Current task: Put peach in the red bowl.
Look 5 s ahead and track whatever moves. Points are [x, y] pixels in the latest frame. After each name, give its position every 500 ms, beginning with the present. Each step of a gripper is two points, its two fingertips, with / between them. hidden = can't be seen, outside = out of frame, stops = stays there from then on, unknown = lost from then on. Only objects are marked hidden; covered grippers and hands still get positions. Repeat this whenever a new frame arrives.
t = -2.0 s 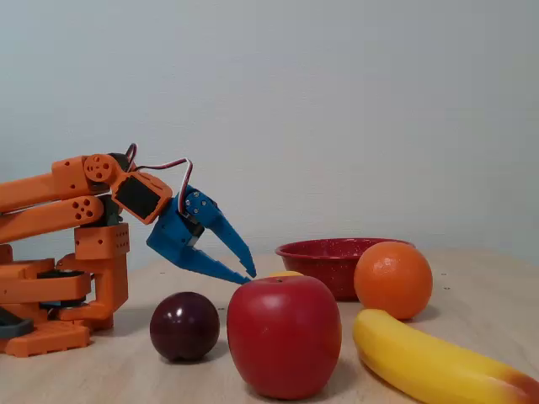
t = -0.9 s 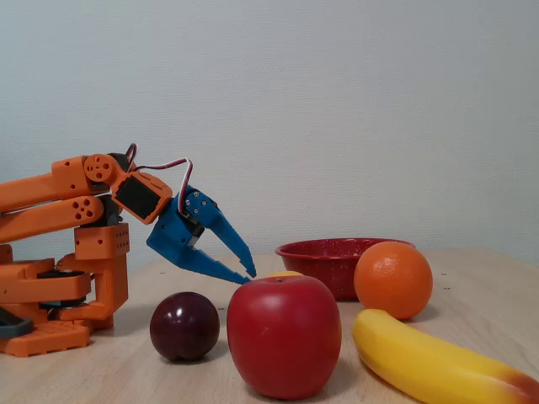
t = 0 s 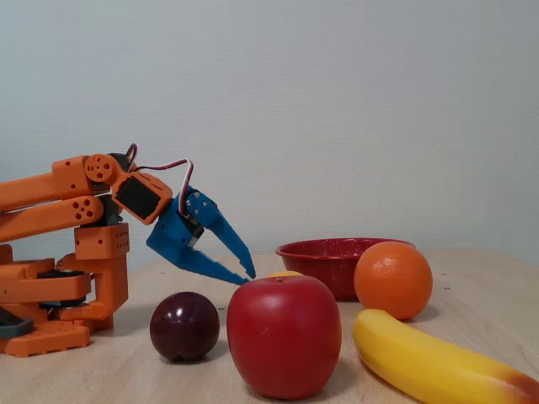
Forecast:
gripper: [242, 319]/[242, 319] [227, 286]/[227, 286] [201, 244]/[201, 244] [188, 241]/[219, 234] [180, 257]/[249, 260] [218, 269]/[292, 271] [222, 282]/[296, 290] [230, 282]/[303, 291] [237, 294]/[315, 303] [240, 306]/[321, 316] [241, 318]/[321, 329]

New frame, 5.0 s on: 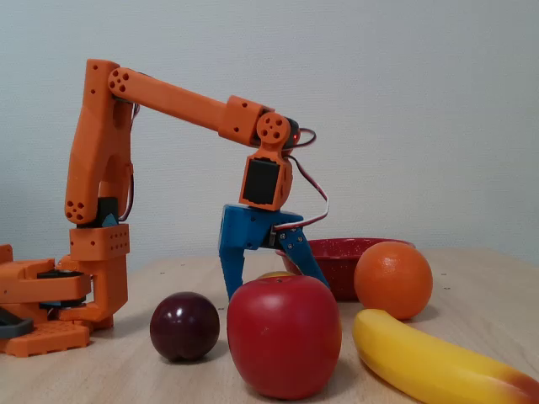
yellow-orange peach: [278, 306] [279, 306] [280, 305] [285, 305] [279, 304] [285, 258] [302, 205] [331, 174] [334, 170] [331, 173] [340, 212]
gripper: [241, 318]/[321, 329] [242, 324]/[320, 336] [243, 323]/[316, 333] [252, 328]/[323, 332] [243, 320]/[313, 329] [250, 279]/[321, 279] [270, 234]/[342, 220] [309, 202]/[375, 172] [336, 195]/[382, 162] [321, 199]/[351, 171] [328, 236]/[357, 213]

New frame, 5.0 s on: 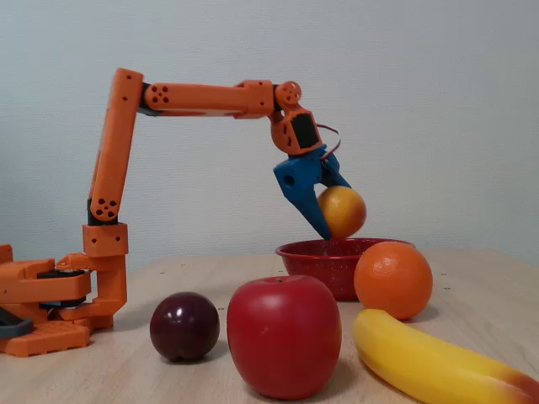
yellow-orange peach: [340, 212] [347, 236] [345, 248] [342, 260] stops
gripper: [328, 236]/[357, 213] [332, 260]/[359, 239] [322, 272]/[349, 256] [320, 277]/[349, 260] [329, 266]/[352, 247] [326, 238]/[344, 223] [321, 201]/[321, 201] [333, 170]/[333, 170] [299, 171]/[299, 171] [252, 182]/[252, 182] [217, 217]/[217, 217]

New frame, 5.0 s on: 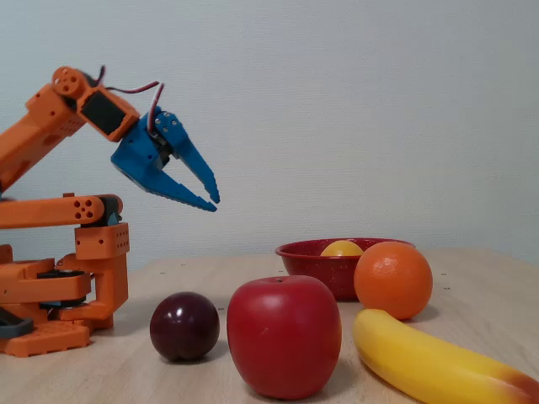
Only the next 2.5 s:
gripper: [217, 217]/[217, 217] [241, 265]/[241, 265] [245, 307]/[245, 307] [242, 316]/[242, 316] stops

